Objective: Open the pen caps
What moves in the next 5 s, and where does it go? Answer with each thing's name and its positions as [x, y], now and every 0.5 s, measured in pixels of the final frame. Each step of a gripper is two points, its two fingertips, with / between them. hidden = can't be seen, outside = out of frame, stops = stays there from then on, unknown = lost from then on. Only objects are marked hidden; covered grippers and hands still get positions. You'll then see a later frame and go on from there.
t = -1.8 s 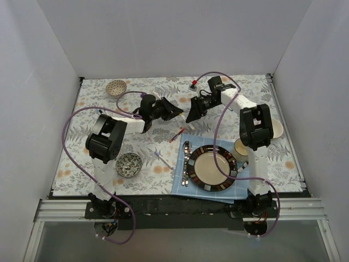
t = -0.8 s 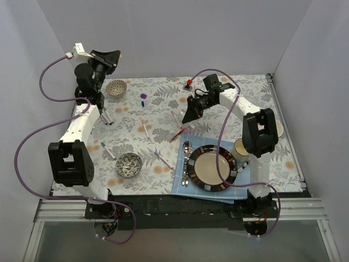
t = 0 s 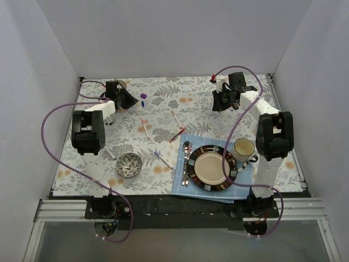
white marker with yellow tip: [220, 108] [227, 110] stops
robot's left gripper: [137, 102]/[138, 101] [135, 104]/[140, 99] [124, 96]/[138, 87] [120, 114]/[134, 109] [121, 116]/[136, 110] [125, 116]/[138, 110] [147, 127]/[153, 118] [161, 114]/[167, 107] [166, 110]/[168, 108] [168, 110]/[169, 109] [160, 91]/[161, 90]
robot's right gripper: [214, 109]/[215, 109] [221, 111]/[222, 110] [217, 109]/[222, 105] [174, 121]/[179, 114] [176, 124]/[181, 119] [179, 118]/[179, 118] [182, 117]/[182, 117] [172, 120]/[172, 120] [170, 120]/[170, 120] [169, 124]/[171, 122] [167, 121]/[168, 121]

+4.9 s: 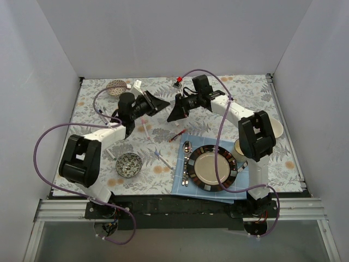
white marker with peach tip: [172, 118] [181, 116] [215, 105] [218, 109] [220, 110] [221, 111] [221, 111] [221, 111] [221, 111] [221, 111] hidden
red pen: [177, 135] [177, 135] [177, 135] [177, 135] [177, 135] [177, 135] [177, 135] [177, 133] [179, 124] [191, 106] [196, 118]
robot's left gripper: [167, 103]/[168, 102] [130, 65]/[131, 64] [138, 106]/[139, 105] [134, 107]/[140, 101] [127, 93]/[140, 84] [126, 122]/[141, 117] [117, 121]/[134, 116] [115, 120]/[132, 115] [119, 120]/[136, 116] [146, 127]/[155, 127] [180, 129]/[189, 128]
robot's right gripper: [167, 121]/[167, 121] [175, 117]/[175, 117] [210, 106]/[211, 106] [217, 110]/[219, 110] [221, 112]/[225, 109] [196, 127]/[194, 117] [175, 142]/[170, 135] [174, 141]/[172, 138] [172, 127]/[172, 127] [194, 92]/[194, 92] [198, 109]/[198, 109]

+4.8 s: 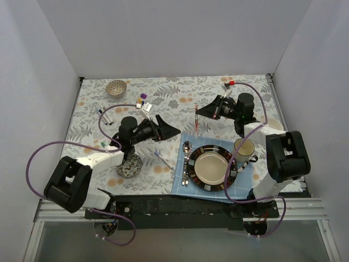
red pen: [196, 118] [197, 117] [197, 115] [198, 114] [205, 100] [212, 87] [217, 91] [220, 100] [224, 110] stops
robot's left gripper: [173, 132]/[181, 131] [190, 128]/[197, 127] [196, 130]/[199, 129] [197, 132]/[198, 132] [197, 131]/[198, 131] [184, 142]/[186, 142] [152, 112]/[154, 111] [142, 111]/[144, 109] [136, 106]/[139, 104] [131, 107]/[138, 103] [124, 97]/[141, 91]
robot's right gripper: [196, 111]/[196, 111] [198, 107]/[198, 107] [198, 108]/[198, 108] [195, 110]/[197, 112] [192, 107]/[192, 107] [209, 82]/[209, 82] [219, 99]/[219, 99] [224, 108]/[226, 106] [219, 104]/[223, 101] [195, 114]/[198, 109] [178, 146]/[179, 133]

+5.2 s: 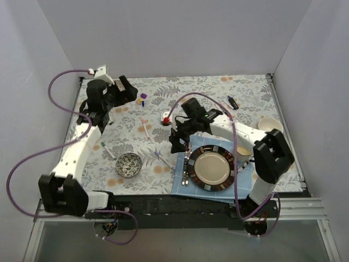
white marker with lavender tip: [163, 160] [163, 160] [164, 154] [170, 137] [171, 134] [171, 135] [171, 133] [172, 127] [175, 135] [196, 116] [206, 115]
robot's left gripper: [119, 95]/[137, 90] [111, 121]/[130, 116] [108, 119]/[127, 114] [124, 121]/[138, 115] [155, 130]/[162, 122] [164, 125]/[167, 121] [166, 122]/[167, 121] [168, 114]/[169, 113] [129, 68]/[130, 67] [137, 106]/[138, 104] [132, 109]/[136, 105]
robot's right gripper: [170, 153]/[170, 139] [163, 164]/[165, 153] [163, 155]/[163, 155] [169, 140]/[169, 140] [170, 133]/[170, 133] [168, 134]/[168, 134] [169, 133]/[169, 133] [168, 131]/[168, 131] [168, 136]/[168, 136] [191, 117]/[191, 117] [201, 116]/[201, 116]

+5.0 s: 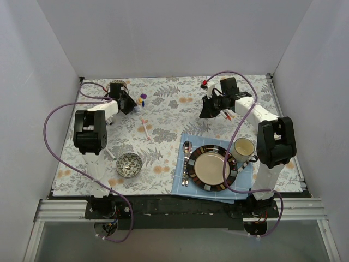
white marker with lavender tip: [206, 115] [216, 114] [224, 115] [224, 115] [224, 115] [224, 115] [224, 115] hidden hidden hidden [224, 115]
white marker with pink tip: [146, 129] [146, 129] [146, 129] [146, 129] [146, 129] [146, 129] [153, 127] [165, 124] [165, 129] [155, 140] [148, 147]
robot's left gripper: [132, 109]/[136, 106] [126, 108]/[136, 99] [122, 92]/[136, 84] [118, 121]/[134, 115] [103, 120]/[120, 112] [101, 120]/[118, 110] [101, 120]/[118, 110] [111, 120]/[127, 112] [140, 133]/[146, 123] [144, 128]/[150, 117] [104, 110]/[117, 100]
robot's right gripper: [201, 116]/[201, 116] [212, 115]/[213, 115] [219, 119]/[224, 116] [203, 112]/[207, 108] [150, 131]/[155, 125] [147, 133]/[153, 127] [153, 129]/[155, 127] [167, 124]/[167, 124] [172, 129]/[172, 129] [168, 132]/[170, 130] [149, 151]/[153, 137]

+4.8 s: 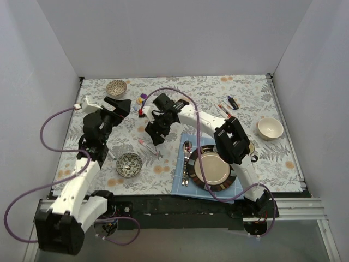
white marker with pink tip: [148, 147] [148, 147] [155, 136] [160, 133] [165, 133] [164, 132] [162, 132] [164, 131] [169, 130] [167, 134] [178, 119]
robot's left gripper: [118, 110]/[130, 99] [98, 121]/[113, 110] [103, 124]/[117, 113] [132, 129]/[141, 118] [146, 130]/[151, 120] [156, 126]/[159, 121] [159, 124]/[160, 123] [163, 121]/[163, 120] [166, 117]/[167, 117] [146, 95]/[147, 94] [128, 87]/[129, 86]
robot's right gripper: [155, 145]/[159, 135] [149, 157]/[154, 143] [158, 138]/[158, 138] [173, 130]/[173, 130] [167, 134]/[167, 134] [166, 134]/[166, 134] [164, 136]/[167, 133] [164, 134]/[167, 130] [163, 131]/[163, 131] [159, 131]/[159, 131] [167, 124]/[168, 123]

